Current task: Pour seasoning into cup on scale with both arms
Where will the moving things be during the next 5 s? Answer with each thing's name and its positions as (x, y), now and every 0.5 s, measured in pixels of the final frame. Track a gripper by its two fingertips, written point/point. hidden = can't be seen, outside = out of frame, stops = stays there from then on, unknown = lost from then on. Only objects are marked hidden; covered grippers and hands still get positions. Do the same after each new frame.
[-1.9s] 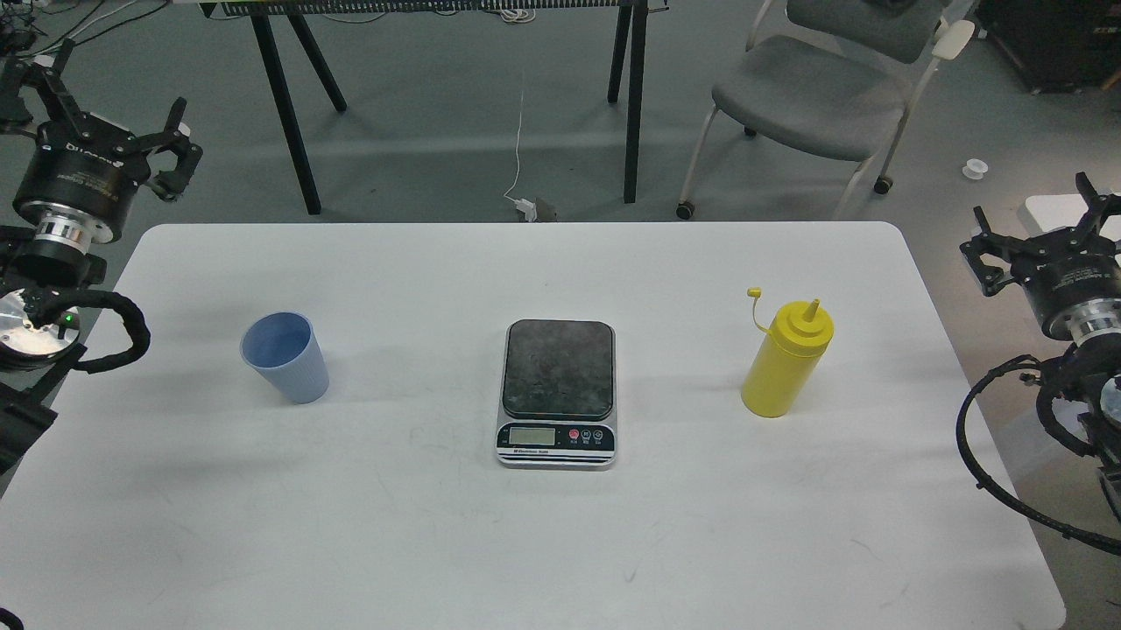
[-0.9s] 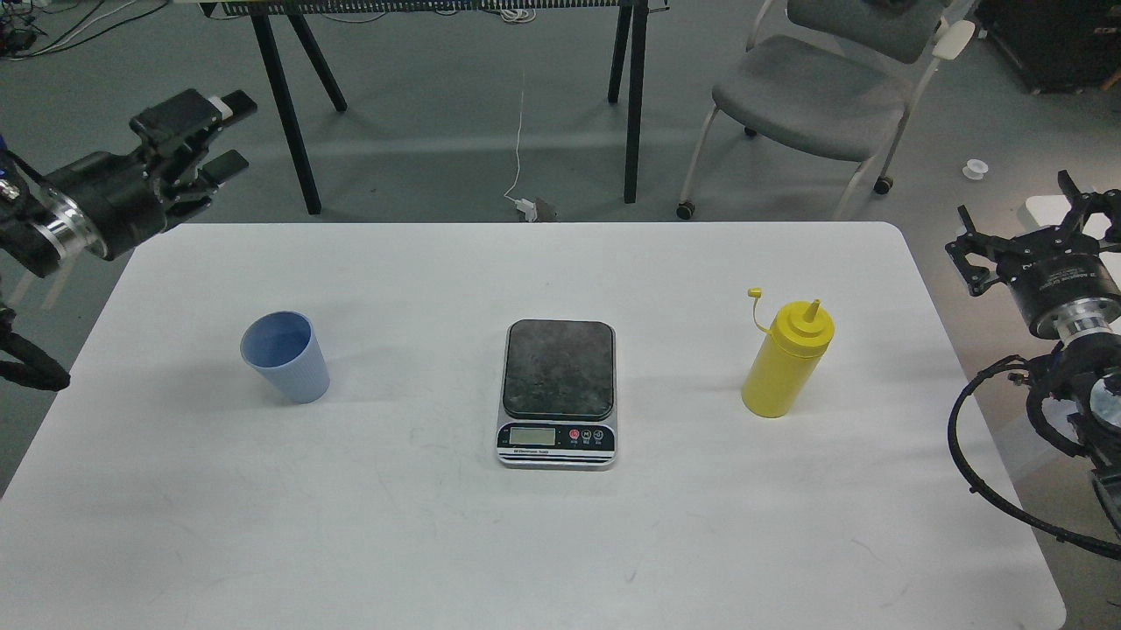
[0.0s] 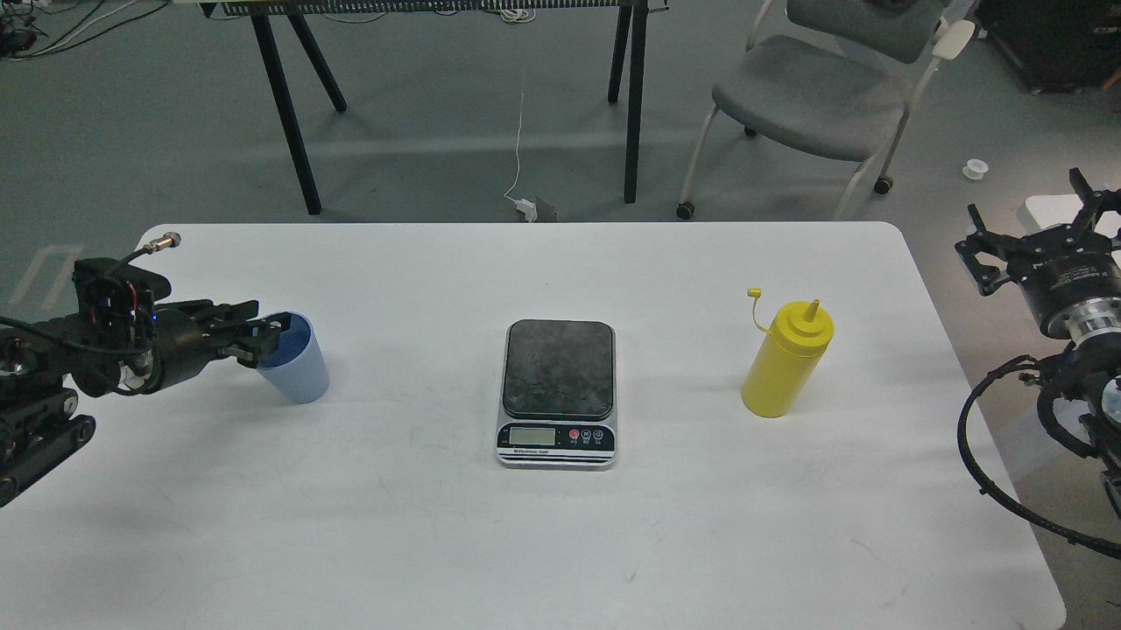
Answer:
blue plastic cup: (286, 357) (298, 349) (413, 276) (529, 321) (551, 334) stops
robot's left gripper: (286, 321)/(263, 311) (277, 326)/(275, 325) (367, 248)/(366, 247) (532, 289)/(530, 288) (543, 305)/(539, 301) (547, 311)/(523, 291) (561, 210)/(508, 211) outside/(423, 39) (232, 4)/(315, 66) outside/(292, 63) (201, 6)/(285, 70)
robot's right gripper: (1072, 174)/(978, 205) (1073, 174)/(978, 206) (1100, 168)/(1002, 201) outside/(1033, 210) outside/(1032, 212) outside/(1033, 213) outside/(1031, 252) (992, 333)/(907, 365) (879, 391)/(804, 410) (856, 373)/(783, 389) (824, 342)/(757, 354)

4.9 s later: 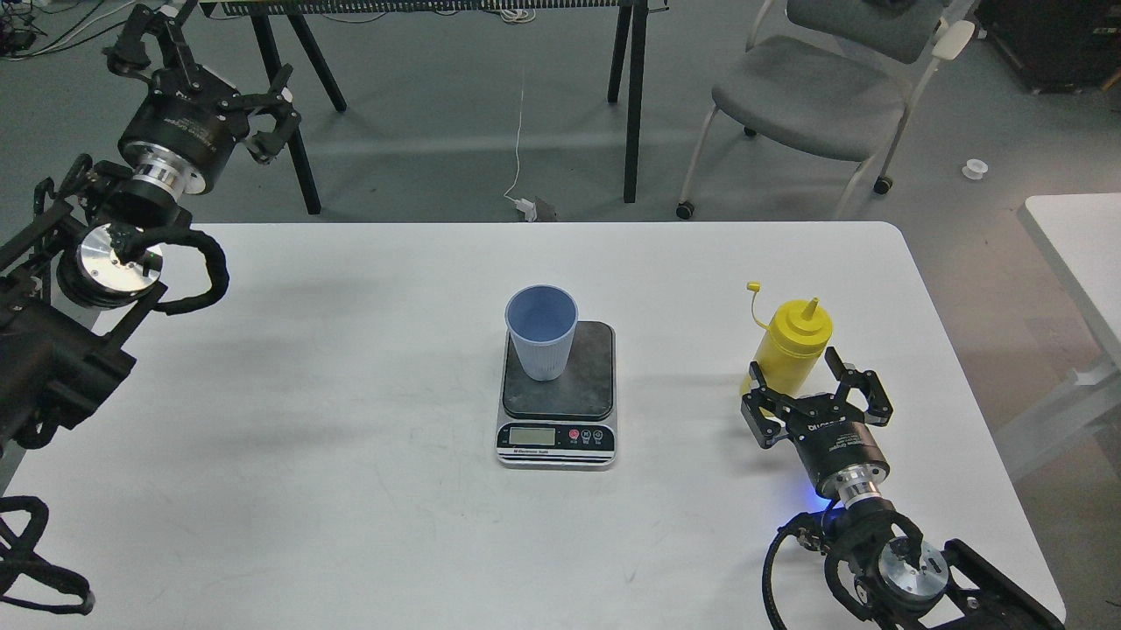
yellow squeeze bottle: (786, 357) (779, 264) (771, 171) (717, 114) (599, 144) (543, 178) (546, 173) (659, 107) (768, 133) (801, 251) (795, 319)
robot's left gripper: (198, 3)/(283, 67) (202, 8)/(286, 72) (182, 16)/(269, 79) (180, 82)/(269, 131) (177, 100)/(265, 148) (176, 99)/(264, 147) (177, 97)/(265, 146) (178, 90)/(267, 139) (186, 89)/(274, 138) stops
robot's right gripper: (828, 352)/(759, 364) (799, 316)/(772, 322) (809, 140)/(779, 162) (665, 86)/(664, 114) (541, 148)/(562, 152) (497, 200)/(520, 192) (497, 214)/(520, 204) (623, 90)/(643, 98) (742, 103)/(738, 131) (807, 202)/(780, 224) (780, 287)/(752, 300)

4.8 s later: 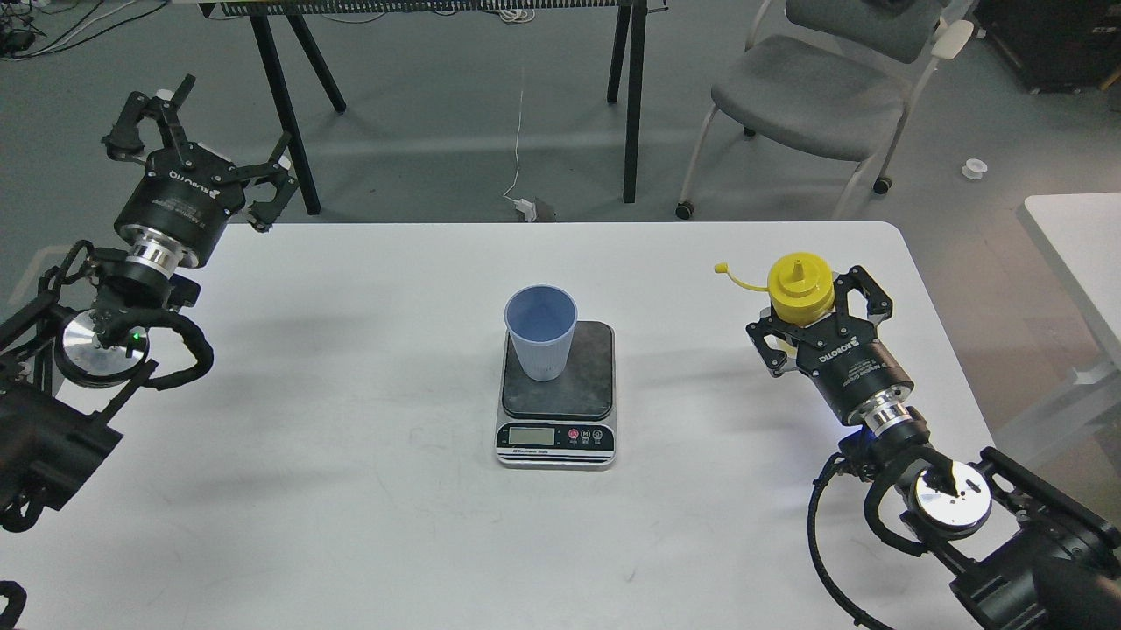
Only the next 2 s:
yellow squeeze bottle: (801, 308) (785, 339) (771, 368) (784, 372) (799, 378)
robot's right gripper: (797, 266)/(769, 281) (770, 308)/(740, 321) (787, 326)/(736, 349) (808, 347)/(742, 376) (845, 402)/(777, 433)

